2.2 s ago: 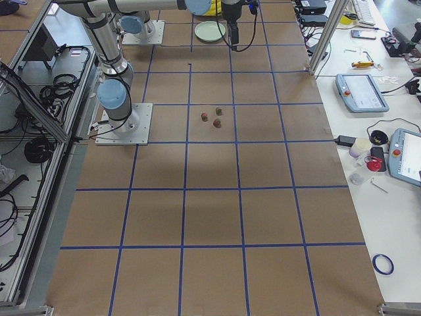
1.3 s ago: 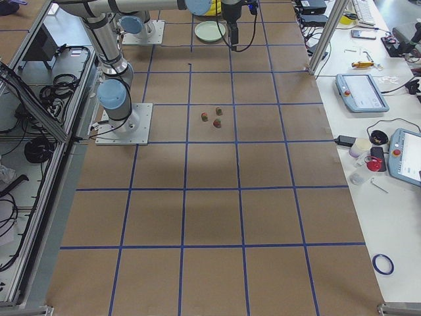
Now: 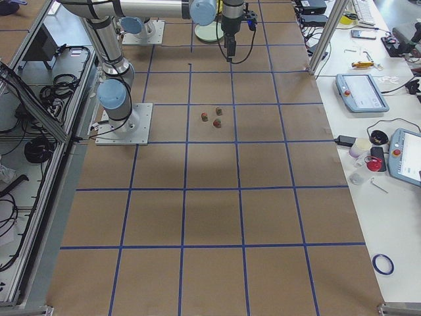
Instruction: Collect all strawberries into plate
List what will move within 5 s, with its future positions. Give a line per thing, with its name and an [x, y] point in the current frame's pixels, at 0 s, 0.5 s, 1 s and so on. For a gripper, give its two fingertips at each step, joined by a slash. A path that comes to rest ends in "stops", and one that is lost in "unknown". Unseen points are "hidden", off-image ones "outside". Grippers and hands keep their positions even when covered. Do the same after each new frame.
red strawberry: [217, 123] [217, 123] [217, 123] [217, 123] [217, 123] [219, 114] [222, 96] [225, 77] [221, 69] hidden hidden
robot's right gripper: [227, 50]/[229, 63] [233, 82]/[232, 96] [230, 105]/[228, 118] [218, 115]/[216, 128] [217, 118]/[216, 130] [218, 123]/[217, 127] [234, 107]/[233, 112] [231, 78]/[229, 83] [221, 65]/[220, 69] [219, 67]/[218, 71] [226, 60]/[222, 71]

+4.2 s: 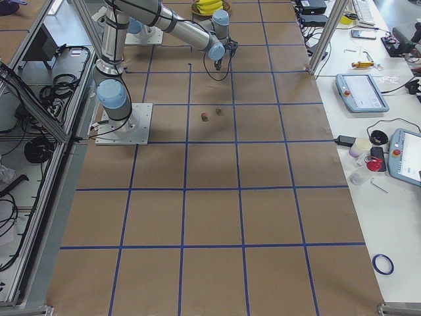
red strawberry: [218, 111] [218, 111] [218, 111] [218, 111] [218, 111] [218, 111] [223, 108] [225, 88] [222, 75] [219, 66] [216, 59]
robot's right gripper: [219, 66]/[218, 70] [221, 65]/[219, 71] [228, 65]/[225, 76] [227, 92]/[227, 104] [222, 103]/[222, 116] [216, 106]/[217, 118] [220, 109]/[221, 114] [227, 88]/[227, 93] [222, 61]/[221, 66] [217, 57]/[216, 61] [214, 57]/[214, 63]

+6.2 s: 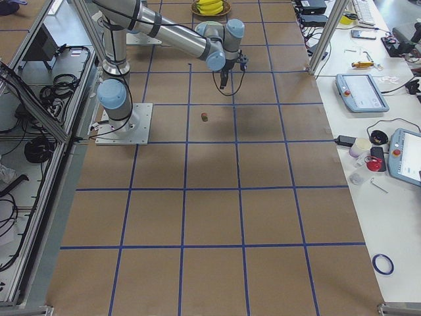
red strawberry: [205, 117] [205, 117] [205, 117] [205, 117] [206, 115] [211, 97] [217, 76] [217, 67] [216, 61] [215, 54] [215, 53]
robot's right gripper: [222, 76]/[221, 88] [212, 100]/[213, 113] [206, 107]/[208, 120] [204, 111]/[206, 121] [205, 114]/[206, 120] [218, 102]/[219, 107] [219, 75]/[219, 80] [218, 53]/[218, 59] [218, 49]/[218, 54] [216, 49]/[216, 54] [217, 42]/[217, 54]

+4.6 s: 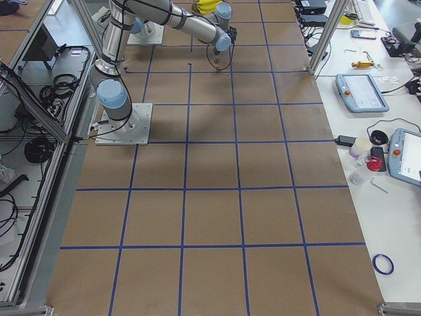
robot's left gripper: outside outside outside outside outside outside outside [222, 16]/[222, 24] [216, 41]/[216, 49] [214, 47]/[214, 55] [217, 49]/[217, 53]
robot's right gripper: [216, 49]/[216, 55] [218, 41]/[217, 53] [221, 40]/[220, 53] [229, 43]/[228, 56] [233, 40]/[234, 54] [232, 35]/[234, 49] stops

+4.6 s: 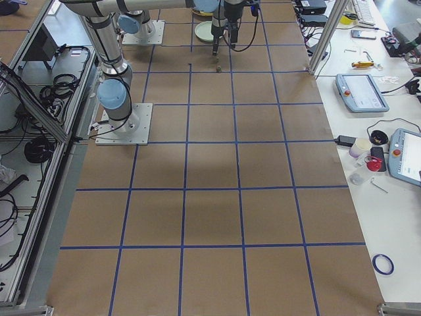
red strawberry: [216, 60] [216, 60] [216, 60] [216, 60] [216, 60] [216, 60] [216, 60] [217, 57] [218, 46] [215, 29] [213, 30]
red strawberry: [215, 53] [218, 47] [217, 38] [212, 33] [207, 37] stops
robot's left gripper: [214, 48]/[214, 55] [218, 48]/[218, 51] [219, 34]/[218, 38] [209, 31]/[208, 35] [213, 31]/[212, 37] [218, 38]/[219, 46] [218, 54]/[219, 61] [218, 58]/[219, 63] [222, 46]/[222, 49] [217, 29]/[216, 33] [213, 30]/[212, 36]

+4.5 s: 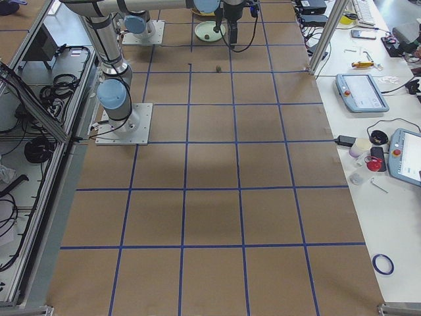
red strawberry: [218, 68] [218, 68] [218, 68] [218, 68] [218, 68] [218, 68] [219, 64] [220, 54] [213, 42] [204, 30] [201, 29]
robot's left gripper: [217, 29]/[217, 33] [213, 30]/[212, 36] [221, 37]/[223, 46] [221, 53]/[223, 61] [220, 61]/[221, 69] [221, 65]/[223, 72] [221, 66]/[222, 69] [223, 45]/[223, 48] [214, 28]/[213, 31] [207, 25]/[206, 27] [215, 18]/[214, 27]

